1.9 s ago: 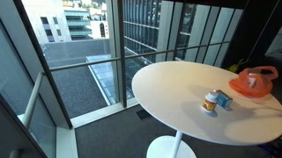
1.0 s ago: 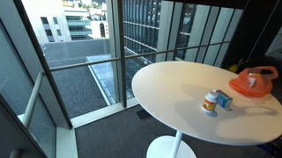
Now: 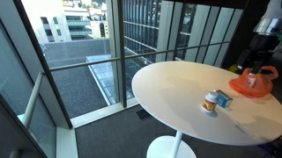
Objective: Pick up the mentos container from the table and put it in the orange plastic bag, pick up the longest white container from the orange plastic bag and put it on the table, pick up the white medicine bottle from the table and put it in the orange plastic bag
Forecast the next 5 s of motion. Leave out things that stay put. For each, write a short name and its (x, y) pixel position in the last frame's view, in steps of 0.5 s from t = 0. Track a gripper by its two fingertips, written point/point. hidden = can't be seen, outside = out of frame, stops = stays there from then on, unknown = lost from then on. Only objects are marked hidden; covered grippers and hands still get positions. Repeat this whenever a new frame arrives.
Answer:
blue mentos container: (223, 99) (223, 99) (223, 99) (224, 99) (224, 94) (227, 78) (241, 67) (256, 61) (266, 64) (270, 71) (271, 77)
gripper: (253, 74)/(239, 74) (242, 82)/(228, 83) (236, 89)/(221, 90) (232, 96)/(218, 97) (225, 96)/(219, 96) (229, 78)/(222, 77) (244, 66)/(237, 65) (260, 62)/(253, 61) (270, 65)/(262, 63) (276, 73)/(267, 71) (275, 79)/(266, 76)

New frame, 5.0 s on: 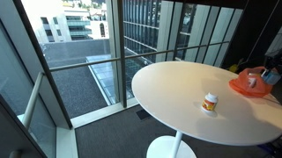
blue mentos container: (271, 77) (270, 80) (267, 81) (267, 81) (267, 81) (267, 81) (263, 85) (259, 88) stops
gripper: (275, 79)/(266, 76) (273, 83)/(264, 80) (271, 84)/(262, 81) (271, 83)/(263, 80) (270, 83)/(261, 80) (270, 84)/(261, 81) (273, 84)/(259, 79) (276, 81)/(258, 74) (275, 76)/(258, 70) (267, 75)/(250, 70) (261, 77)/(246, 72)

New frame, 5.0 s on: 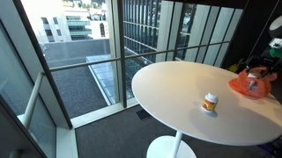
tall white container: (251, 83) (251, 83) (252, 79) (250, 68) (241, 68) (233, 75) (228, 85) (225, 90) stops
gripper: (261, 77)/(246, 72) (255, 78)/(249, 76) (258, 73)/(251, 72) (259, 62)/(252, 61) (249, 59)/(242, 57) (238, 69)/(232, 68) (235, 80)/(228, 80) (231, 84)/(225, 84) (235, 85)/(223, 84) (240, 85)/(224, 85) (234, 87)/(219, 89)

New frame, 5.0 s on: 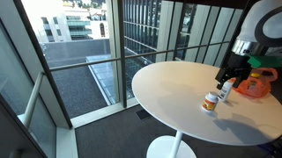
white medicine bottle with orange label: (210, 102) (210, 102) (209, 97) (209, 91) (210, 85) (218, 71) (230, 61) (245, 58) (257, 60) (262, 66) (267, 72)
gripper: (234, 87)/(219, 89) (227, 92)/(212, 94) (219, 94)/(208, 96) (214, 92)/(207, 93) (215, 78)/(208, 79) (224, 65)/(217, 64) (237, 55)/(229, 55) (254, 52)/(245, 51) (269, 55)/(260, 54) (280, 60)/(272, 59) (280, 68)/(271, 66)

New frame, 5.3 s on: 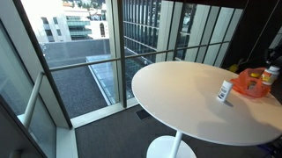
white medicine bottle with orange label: (269, 75) (266, 76) (259, 75) (252, 74) (251, 75) (253, 75) (252, 76) (250, 77) (248, 78) (248, 80) (248, 82)
gripper: (278, 70)/(268, 69) (275, 72)/(265, 70) (267, 71)/(258, 69) (259, 69)/(251, 68) (258, 69)/(249, 68) (260, 69)/(252, 68) (260, 70)/(251, 70) (257, 71)/(249, 70) (255, 73)/(247, 71) (255, 75)/(247, 74) (254, 77)/(246, 76)

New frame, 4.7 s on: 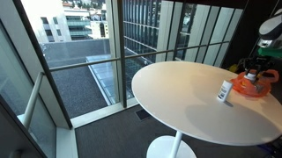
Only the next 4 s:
gripper: (255, 76)/(247, 75) (254, 77)/(246, 76) (257, 76)/(244, 74) (260, 72)/(243, 70) (263, 68)/(246, 69) (258, 67)/(242, 69) (268, 59)/(256, 63) (271, 55)/(263, 59) (271, 56)/(263, 60)

